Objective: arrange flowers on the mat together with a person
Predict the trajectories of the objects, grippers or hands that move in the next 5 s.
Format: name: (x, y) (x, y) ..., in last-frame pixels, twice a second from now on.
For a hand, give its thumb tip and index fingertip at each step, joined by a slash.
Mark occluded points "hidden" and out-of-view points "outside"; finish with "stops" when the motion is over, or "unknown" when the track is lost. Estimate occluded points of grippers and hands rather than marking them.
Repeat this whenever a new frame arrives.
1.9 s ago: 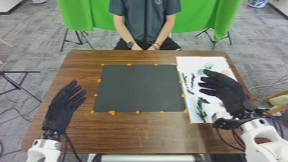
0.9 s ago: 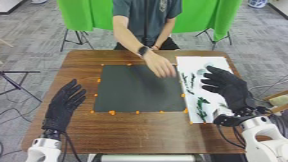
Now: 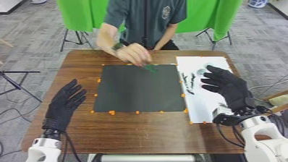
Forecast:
green leafy sprig: (146, 67) (114, 98) stops
thin branched sprig with buds: (234, 108) (234, 108) (234, 108) (234, 108) (234, 108) (234, 108) (234, 107) (235, 102) (215, 98) (164, 96) (139, 97)
left robot hand: (83, 93)/(86, 97) (83, 93)/(86, 98) (83, 93)/(86, 98) (83, 93)/(85, 98) (82, 94)/(84, 99) (82, 95)/(84, 99) (82, 95)/(85, 99) (82, 95)/(85, 99) (83, 95)/(86, 99) (86, 95)/(88, 99) (89, 95)/(91, 99)
right robot hand: (202, 86)/(201, 80) (201, 86)/(200, 80) (201, 86)/(200, 81) (221, 80)/(219, 77) (234, 97)/(245, 88) (237, 107)/(250, 99) (237, 113)/(249, 106) (236, 106)/(245, 102) (215, 101)/(222, 98) (165, 97)/(169, 93) (141, 99)/(143, 95)
human hand on the left: (149, 59)/(148, 64) (117, 91)/(116, 96) (118, 72)/(117, 78) (138, 50)/(138, 55) (144, 47)/(142, 51) stops

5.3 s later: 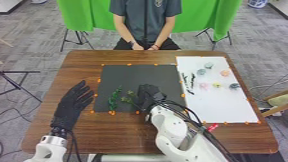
dark forked sprig: (189, 83) (189, 83) (189, 83) (189, 83) (189, 83) (189, 83) (189, 83) (178, 89) (161, 99) stops
left robot hand: (90, 94)/(93, 99) (92, 94)/(95, 98) (91, 93)/(93, 98) (77, 95)/(79, 99) (76, 97)/(78, 101) (78, 96)/(81, 101) (79, 96)/(81, 101) stops
right robot hand: (137, 104)/(138, 98) (135, 99)/(138, 94) (136, 89)/(144, 84) (178, 87)/(174, 72) (212, 90)/(212, 82) (210, 89)/(211, 82) (209, 90)/(208, 83) (206, 91)/(206, 84) stops
human hand on the left: (144, 48)/(142, 51) (144, 48)/(142, 51) (144, 48)/(142, 51) (144, 48)/(142, 51) (144, 48)/(142, 51) (135, 43)/(133, 48) (179, 66)/(180, 71) (176, 81)/(176, 86) (159, 92)/(158, 98) (143, 48)/(141, 53) (142, 44)/(141, 48)

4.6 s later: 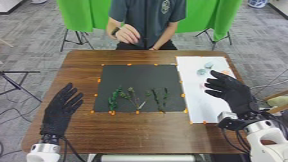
pink flower: (203, 86) (203, 86) (203, 86) (203, 86) (203, 86) (202, 85) (158, 82) (113, 90) (98, 96) stops
left robot hand: (81, 97)/(83, 101) (81, 96)/(83, 100) (81, 96)/(83, 101) (81, 97)/(83, 101) (80, 97)/(82, 101) (77, 96)/(80, 101) (69, 97)/(71, 101) (68, 96)/(71, 100) (74, 92)/(76, 96) (76, 89)/(78, 94) (75, 90)/(78, 94)
right robot hand: (205, 91)/(205, 85) (205, 92)/(204, 85) (203, 91)/(204, 82) (201, 90)/(203, 78) (203, 89)/(206, 80) (201, 89)/(202, 82) (161, 86)/(158, 78) (118, 92)/(110, 83) (103, 97)/(92, 88) (103, 95)/(92, 87) (104, 93)/(93, 84)
human hand on the left: (139, 36)/(137, 41) (143, 46)/(142, 49) (144, 47)/(142, 51) (144, 49)/(142, 51) (144, 49)/(142, 51) (142, 49)/(141, 51) (142, 49)/(141, 51) (142, 49)/(141, 51) (141, 49)/(139, 51) stops

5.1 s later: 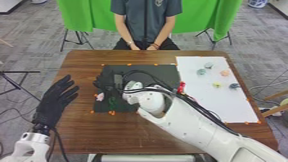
yellow flower: (217, 85) hidden (217, 85) (217, 85) (217, 85) (197, 84) (163, 83) (130, 82) (116, 81) stops
left robot hand: (75, 90)/(77, 94) (72, 96)/(74, 101) (73, 95)/(75, 99) (81, 93)/(83, 97) (87, 92)/(89, 97) stops
right robot hand: (104, 92)/(94, 83) (151, 58)/(150, 43) (204, 73)/(204, 64) (226, 84)/(226, 77) (222, 87)/(221, 80) (217, 87)/(216, 80) (214, 86)/(213, 79) (211, 85)/(210, 79) (214, 83)/(213, 75) (220, 81)/(220, 71) (226, 79)/(227, 66)
human hand on the left: (140, 49)/(138, 51) (140, 49)/(139, 51) (140, 49)/(139, 51) (137, 39)/(135, 43) (181, 58)/(181, 65) (192, 74)/(193, 83) (160, 74)/(158, 82) (128, 74)/(123, 81) (121, 68)/(117, 73) (132, 58)/(130, 62) (144, 48)/(142, 51)

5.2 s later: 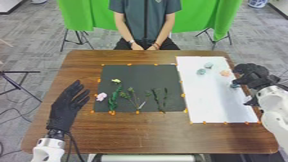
dark blue flower: (234, 86) (234, 86) (234, 87) (202, 84) hidden hidden hidden hidden hidden hidden (129, 89)
left robot hand: (87, 94)/(90, 98) (87, 93)/(90, 97) (87, 92)/(90, 96) (84, 93)/(86, 98) (82, 95)/(84, 99) (83, 95)/(86, 99) (85, 95)/(87, 99) (85, 96)/(87, 100) (85, 95)/(87, 100) (84, 96)/(86, 100) (78, 95)/(80, 100)
right robot hand: (232, 82)/(233, 71) (238, 88)/(239, 76) (233, 92)/(234, 84) (201, 86)/(202, 80) (168, 84)/(167, 78) (145, 86)/(143, 80) (123, 89)/(118, 82) (125, 91)/(118, 83) (127, 93)/(120, 81) (131, 87)/(126, 74) (173, 67)/(168, 48)

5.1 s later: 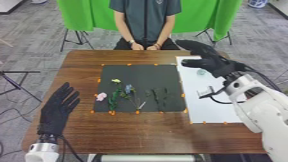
light blue flower: (201, 72) (201, 72) (201, 72) (198, 70) (154, 81) (142, 85) (141, 87) stops
left robot hand: (77, 95)/(79, 99) (80, 94)/(82, 98) (83, 93)/(85, 97) (84, 93)/(87, 98) (83, 94)/(85, 98) (83, 93)/(85, 98) stops
right robot hand: (182, 63)/(176, 42) (198, 75)/(195, 60) (215, 86)/(214, 78) (220, 88)/(220, 81) (217, 84)/(217, 77) (214, 80)/(214, 71) (212, 76)/(212, 65) (211, 74)/(212, 60) (218, 75)/(219, 63) (222, 76)/(223, 67) (223, 77)/(222, 68)
human hand on the left: (144, 48)/(142, 51) (160, 45)/(159, 49) (176, 42)/(177, 48) (200, 65)/(199, 70) (157, 78)/(154, 82) (145, 71)/(142, 74) (142, 58)/(140, 62) (140, 49)/(138, 51) stops

